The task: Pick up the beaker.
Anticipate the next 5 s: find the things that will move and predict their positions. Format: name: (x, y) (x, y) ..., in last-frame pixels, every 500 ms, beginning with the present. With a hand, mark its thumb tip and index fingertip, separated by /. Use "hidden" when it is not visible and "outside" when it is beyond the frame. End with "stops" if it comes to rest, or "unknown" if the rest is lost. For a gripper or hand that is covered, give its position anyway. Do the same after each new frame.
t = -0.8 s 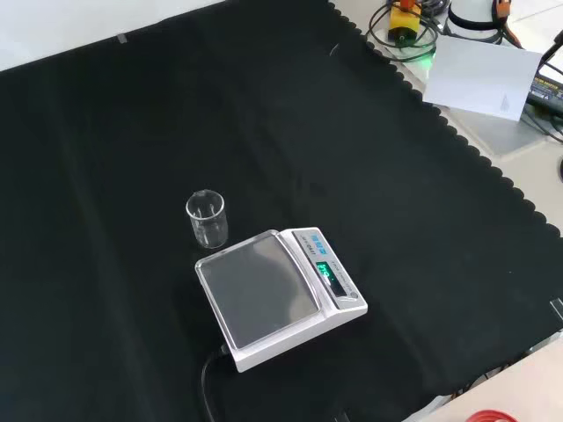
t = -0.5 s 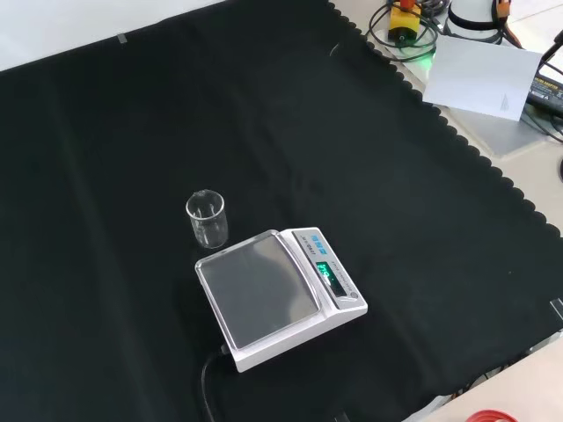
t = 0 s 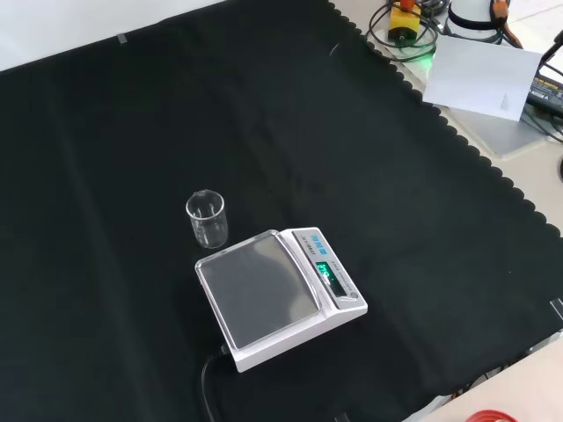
white robot hand: outside outside (286, 28)/(211, 0) (276, 69)/(197, 47) (262, 132)/(178, 120) (249, 191)/(164, 191) (252, 203)/(169, 207) (249, 212)/(175, 215) (242, 218)/(180, 217) (234, 224)/(185, 219) (229, 223)/(186, 215)

